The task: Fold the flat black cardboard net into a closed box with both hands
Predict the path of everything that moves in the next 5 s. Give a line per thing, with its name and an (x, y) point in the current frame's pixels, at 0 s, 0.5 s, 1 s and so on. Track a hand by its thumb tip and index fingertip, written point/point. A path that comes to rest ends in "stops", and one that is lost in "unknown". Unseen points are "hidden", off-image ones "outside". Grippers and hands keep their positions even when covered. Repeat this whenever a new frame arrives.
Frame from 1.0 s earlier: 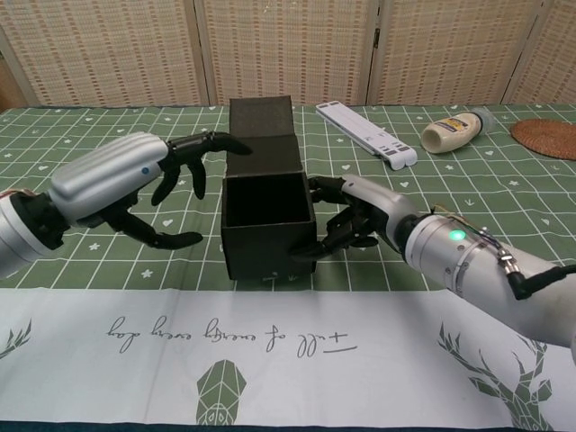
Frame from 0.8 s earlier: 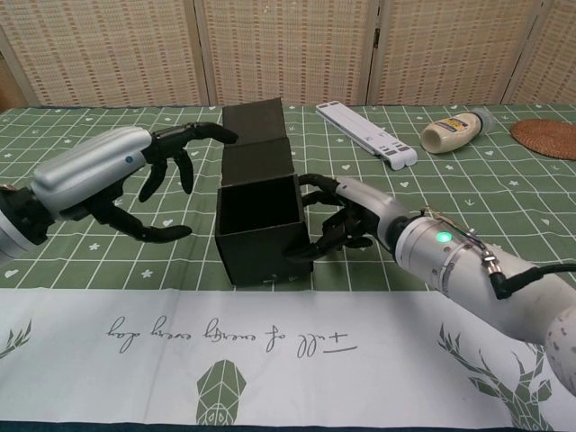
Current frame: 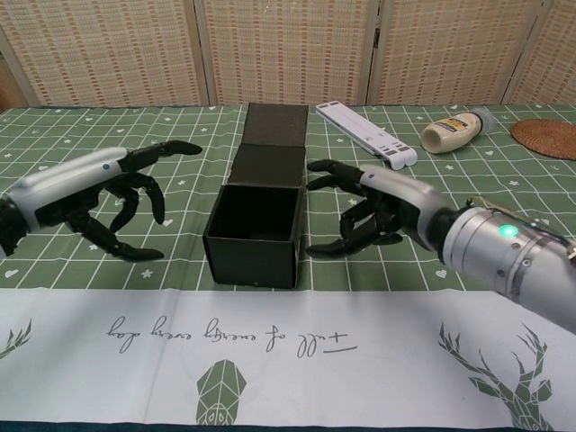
black cardboard box: (259, 212) (259, 212) (259, 212) (265, 211) (270, 206) (264, 193) (260, 178) (276, 186) (276, 197) (260, 217) (254, 225)
left robot hand: (163, 256)/(202, 149) (181, 260)/(208, 174) (211, 260)/(223, 181) (230, 259)/(231, 187) (242, 255)/(235, 189) (231, 242)/(226, 175) (214, 241)/(217, 156) (226, 261)/(233, 169) (235, 260)/(235, 177) (224, 242)/(220, 172) (216, 244)/(227, 171)
right robot hand: (307, 250)/(307, 166) (353, 120)/(353, 26) (379, 100)/(381, 1) (391, 120)/(392, 27) (399, 143)/(399, 59) (388, 166)/(388, 96) (336, 170)/(337, 113) (294, 140)/(285, 90) (256, 136)/(246, 71) (248, 180)/(226, 97) (264, 218)/(218, 134)

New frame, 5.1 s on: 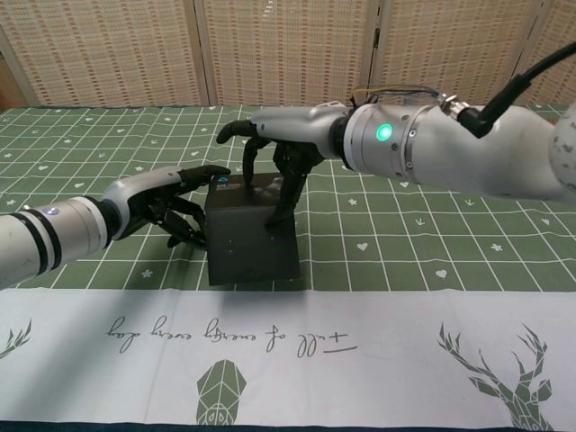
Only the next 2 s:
left robot hand: (214, 245)/(229, 171) (189, 257)/(219, 174) (168, 260)/(206, 170) (146, 237)/(182, 142) (126, 212)/(159, 111)
right robot hand: (266, 224)/(218, 140) (279, 230)/(229, 160) (287, 233)/(240, 175) (302, 213)/(261, 159) (323, 182)/(284, 127)

